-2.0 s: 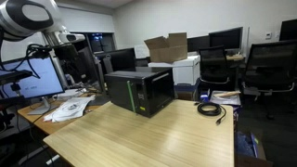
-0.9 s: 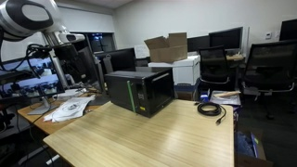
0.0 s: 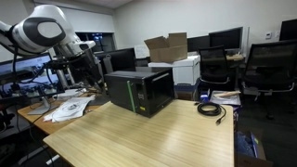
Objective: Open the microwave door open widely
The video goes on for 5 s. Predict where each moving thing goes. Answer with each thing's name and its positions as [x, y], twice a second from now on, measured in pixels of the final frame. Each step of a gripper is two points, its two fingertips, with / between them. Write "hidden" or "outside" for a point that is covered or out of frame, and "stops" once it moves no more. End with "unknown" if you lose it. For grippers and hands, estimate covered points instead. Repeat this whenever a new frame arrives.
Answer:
black robot gripper: [103, 87]/[93, 90] [118, 91]/[108, 93] [127, 93]/[115, 94] [131, 92]/[119, 92] [134, 92]/[123, 91] [134, 93]/[125, 95] [133, 93]/[129, 94] [132, 93]/[130, 94] [132, 93]/[130, 94] [131, 93]/[129, 94] [129, 94]/[127, 95]

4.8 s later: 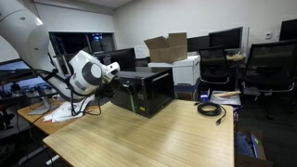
black microwave door: [121, 92] [119, 94] [118, 95] [119, 94] [119, 94] [119, 94] [119, 94] [119, 94] [119, 94] [112, 96] [101, 99]
black robot gripper: [131, 93]/[129, 94] [125, 96]/[123, 97] [121, 100]/[117, 101] [123, 100]/[114, 100] [123, 88]/[114, 88] [122, 77]/[115, 77] [122, 74]/[118, 74] [123, 75]/[121, 75] [125, 77]/[123, 77] [113, 80]/[111, 80] [94, 83]/[91, 84]

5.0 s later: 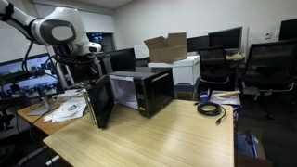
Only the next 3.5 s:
black microwave door: [101, 99] [93, 100] [93, 100] [93, 100] [90, 100] [87, 100] stops
black robot gripper: [94, 83]/[91, 84] [77, 86]/[75, 87] [63, 80]/[60, 80] [84, 78]/[82, 79] [82, 82]/[79, 83] [73, 88]/[70, 88] [78, 85]/[75, 86] [87, 80]/[79, 83]

